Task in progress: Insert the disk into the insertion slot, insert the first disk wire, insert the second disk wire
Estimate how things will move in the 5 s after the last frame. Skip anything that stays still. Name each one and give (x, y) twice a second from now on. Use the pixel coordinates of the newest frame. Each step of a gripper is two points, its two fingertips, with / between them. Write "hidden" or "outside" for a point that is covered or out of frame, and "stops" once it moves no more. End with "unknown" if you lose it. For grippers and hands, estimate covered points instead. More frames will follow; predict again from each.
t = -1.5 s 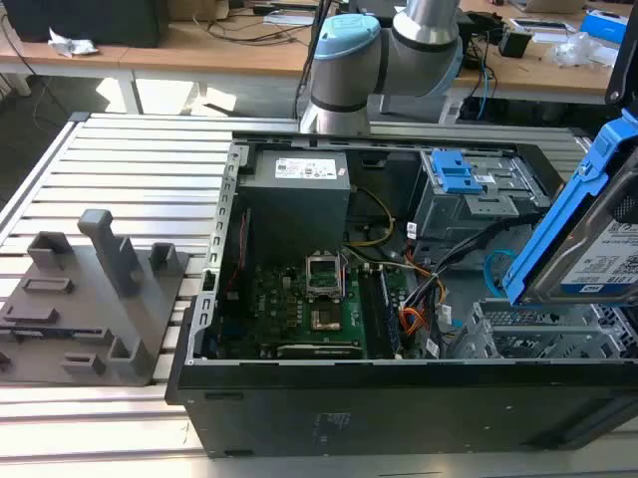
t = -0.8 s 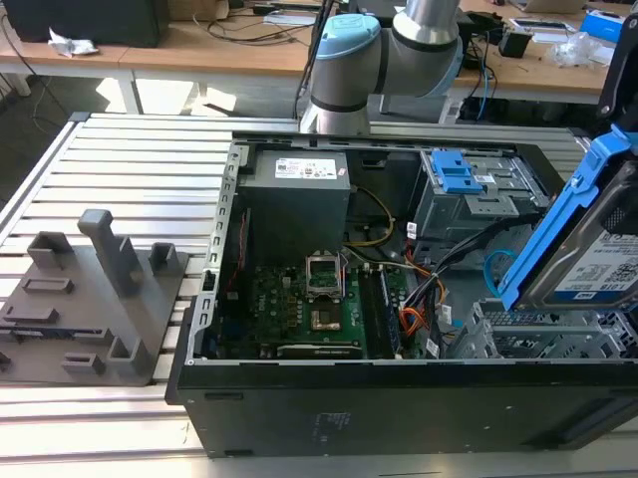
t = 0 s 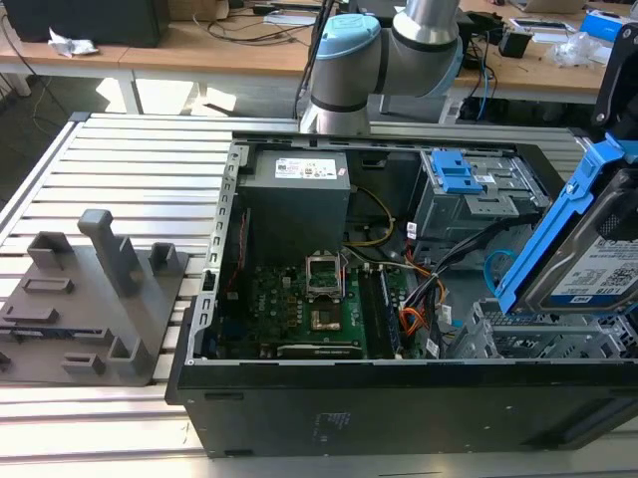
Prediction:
hard disk in blue caddy: (616, 242) (612, 247) (609, 252) (605, 256) (600, 260) (596, 262) (593, 263) (590, 262) (588, 262) (585, 265) (580, 271)
gripper: (592, 201)/(614, 228) (590, 204)/(611, 231) (585, 211)/(605, 238) (581, 216)/(601, 243) (578, 221)/(597, 248) (574, 225)/(593, 252) (570, 218)/(588, 243) (572, 214)/(590, 238) (569, 220)/(587, 244) (566, 226)/(582, 250) (563, 231)/(579, 255)

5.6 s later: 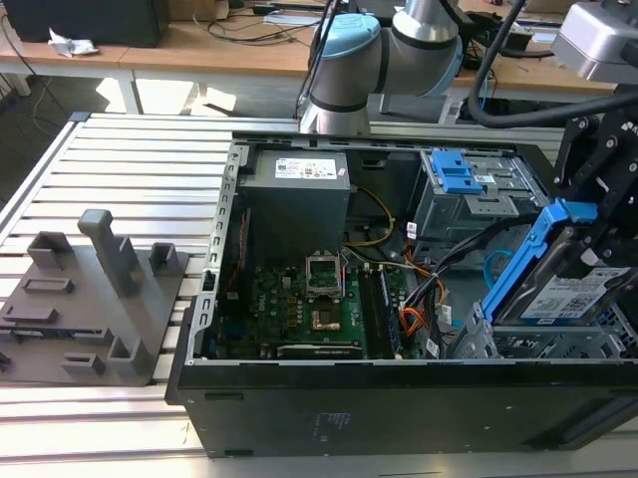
hard disk in blue caddy: (574, 279) (568, 285) (564, 290) (559, 295) (558, 296) (547, 307) (530, 323) (514, 339) stops
gripper: (557, 241)/(572, 265) (552, 248)/(567, 272) (548, 253)/(562, 277) (544, 260)/(558, 283) (543, 261)/(556, 285) (543, 261)/(556, 285) (541, 258)/(559, 288) (542, 260)/(557, 286) (549, 273)/(549, 274) stops

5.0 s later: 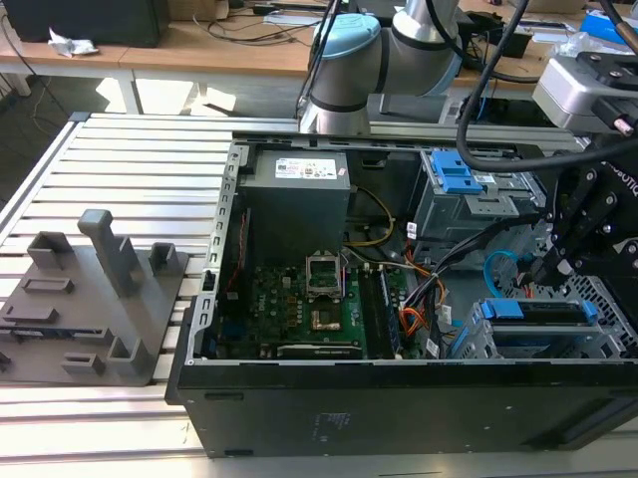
gripper: (551, 273)/(552, 274) (560, 273)/(560, 274) (555, 280)/(555, 280) (551, 285)/(551, 286) (547, 290)/(547, 291) (544, 294)/(544, 295) (544, 295)/(544, 295) (544, 295)/(544, 295) (545, 295)/(545, 295) (562, 294)/(562, 294) (571, 288)/(571, 288)

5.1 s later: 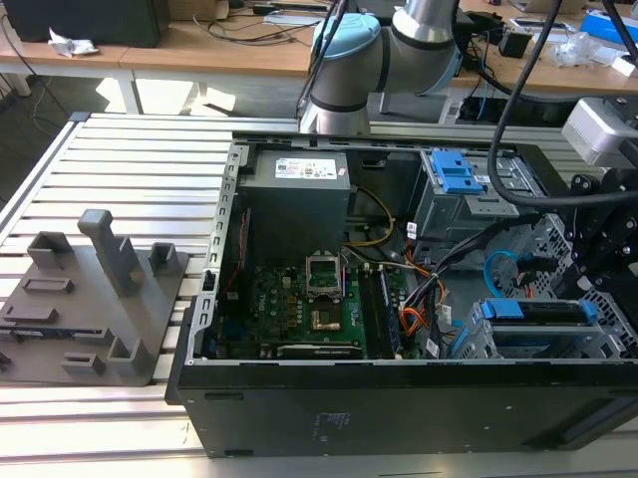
gripper: (571, 287)/(571, 287) (564, 274)/(564, 274) (564, 273)/(564, 274) (563, 273)/(564, 274) (557, 263)/(568, 281) (544, 241)/(555, 260) (546, 242)/(557, 261) (544, 248)/(554, 267) (544, 250)/(552, 266) (546, 255)/(550, 261) (546, 255)/(550, 261)

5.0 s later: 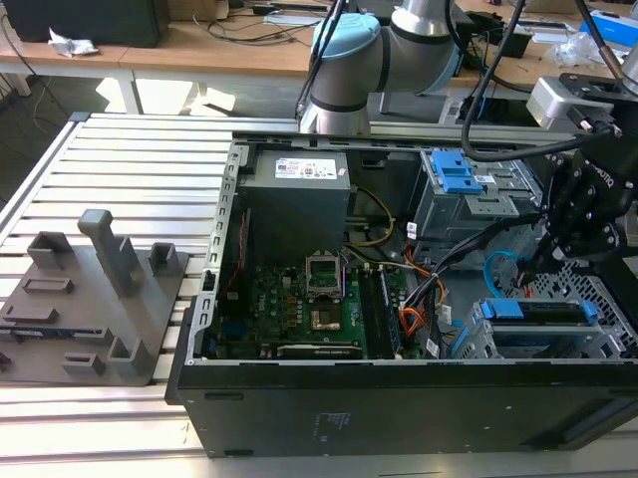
multicoloured power cable with black connector: (527, 278) (531, 276) (536, 277) (540, 283) (542, 286) (542, 288) (542, 289) (542, 291) stops
gripper: (546, 255)/(550, 261) (551, 255)/(554, 261) (556, 259)/(559, 265) (561, 267)/(564, 274) (566, 276)/(570, 282) (566, 278)/(570, 284) (564, 281)/(567, 288) (562, 284)/(565, 291) (562, 287)/(565, 293) stops

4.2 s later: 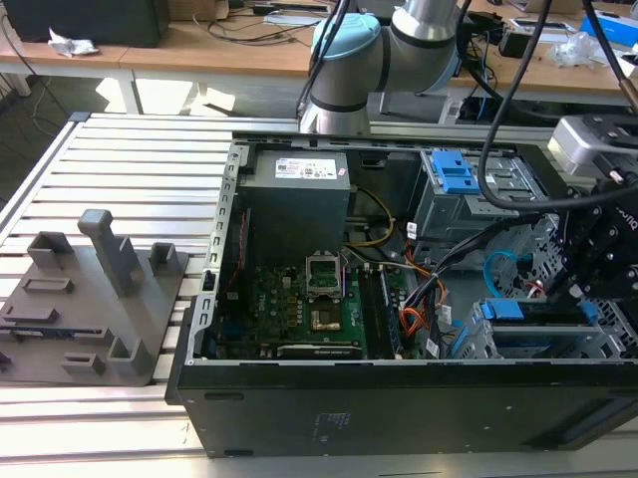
gripper: (563, 288)/(566, 294) (564, 290)/(568, 297) (565, 291)/(568, 298) (565, 293)/(569, 300) (566, 294)/(570, 301) (567, 294)/(570, 301) (566, 287)/(576, 304) (579, 269)/(590, 287) (593, 267)/(593, 267) (592, 266)/(592, 267) (559, 268)/(559, 269)

